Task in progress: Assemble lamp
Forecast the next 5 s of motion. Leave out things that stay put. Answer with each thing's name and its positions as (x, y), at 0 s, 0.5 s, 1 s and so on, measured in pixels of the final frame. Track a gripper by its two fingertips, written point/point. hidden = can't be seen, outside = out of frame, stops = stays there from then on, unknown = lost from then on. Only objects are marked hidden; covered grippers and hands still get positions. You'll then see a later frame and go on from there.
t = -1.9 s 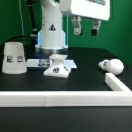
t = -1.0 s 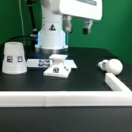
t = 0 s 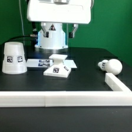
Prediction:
white lamp base: (58, 67) (58, 67) (58, 67) (58, 67) (58, 67) (59, 67) (59, 67) (66, 70) (74, 75) (80, 78) (86, 80)
gripper: (48, 37)/(69, 38) (47, 40)/(68, 41) (48, 47)/(68, 48) (49, 54)/(69, 55) (49, 58)/(68, 59) (51, 59)/(66, 59) (51, 59)/(66, 59) (59, 61)/(75, 61) (66, 67)/(83, 66) (73, 70)/(91, 69) (76, 71)/(94, 70)

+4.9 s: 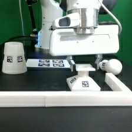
white lamp base: (84, 80) (95, 84) (96, 85) (96, 85) stops
gripper: (74, 70)/(92, 69) (87, 75)/(105, 74) (94, 78)/(113, 76) (92, 78)/(115, 76) (85, 64)/(108, 62) (97, 59)/(117, 57) (98, 59)/(118, 57) (108, 59)/(124, 57) (106, 59)/(123, 57) (114, 59)/(128, 56) (110, 59)/(125, 56)

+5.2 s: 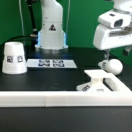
white light bulb: (112, 66) (112, 66) (111, 66) (109, 66) (107, 65) (106, 61) (102, 53) (99, 46) (98, 44) (95, 45) (95, 41)
gripper: (110, 58)/(124, 55) (106, 61)/(121, 58) (103, 63)/(118, 60) (103, 67)/(119, 66) (101, 71)/(116, 70) (102, 70)/(115, 68) (95, 55)/(110, 53) (94, 54)/(110, 52) (92, 46)/(109, 43) (91, 52)/(107, 49) (88, 43)/(106, 41)

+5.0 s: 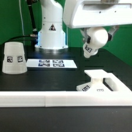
white light bulb: (95, 41) (88, 39) (88, 39) (96, 42) (100, 45) (103, 53) (101, 56) (102, 56) (103, 56) stops
gripper: (88, 43)/(106, 41) (79, 32)/(98, 33) (82, 32)/(101, 34) (87, 34)/(106, 36) (94, 38)/(111, 40) (97, 46)/(113, 47) (95, 49)/(112, 50) (94, 48)/(113, 50) (92, 46)/(113, 48) (95, 41)/(115, 43) (94, 48)/(114, 47)

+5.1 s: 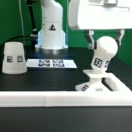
white lamp base: (96, 86) (96, 86) (96, 86) (95, 86) (96, 85) (100, 85) (103, 86) (103, 86) stops
white light bulb: (103, 57) (103, 57) (103, 57) (103, 57) (103, 57) (106, 57) (107, 57) stops
gripper: (95, 48)/(114, 47) (95, 52)/(114, 48) (94, 54)/(114, 50) (95, 54)/(112, 51) (94, 53)/(115, 53) (96, 52)/(119, 53) (96, 51)/(119, 54) (99, 51)/(118, 53) (101, 51)/(120, 54) (98, 50)/(125, 52) (97, 51)/(124, 52)

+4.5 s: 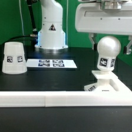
white lamp base: (104, 86) (104, 86) (104, 86) (104, 86) (104, 86) (102, 86) (98, 86) (98, 86) (98, 86) (101, 86) (104, 86)
white light bulb: (108, 56) (108, 56) (108, 56) (108, 56) (108, 56) (106, 56) (102, 57) (102, 57) (102, 57) (104, 58) (104, 58)
gripper: (98, 50)/(125, 52) (97, 51)/(124, 52) (101, 50)/(121, 49) (106, 52)/(115, 49) (108, 53)/(110, 49) (105, 55)/(106, 51) (98, 55)/(102, 51) (94, 55)/(107, 53) (91, 54)/(110, 53) (93, 54)/(115, 55) (94, 54)/(116, 55)

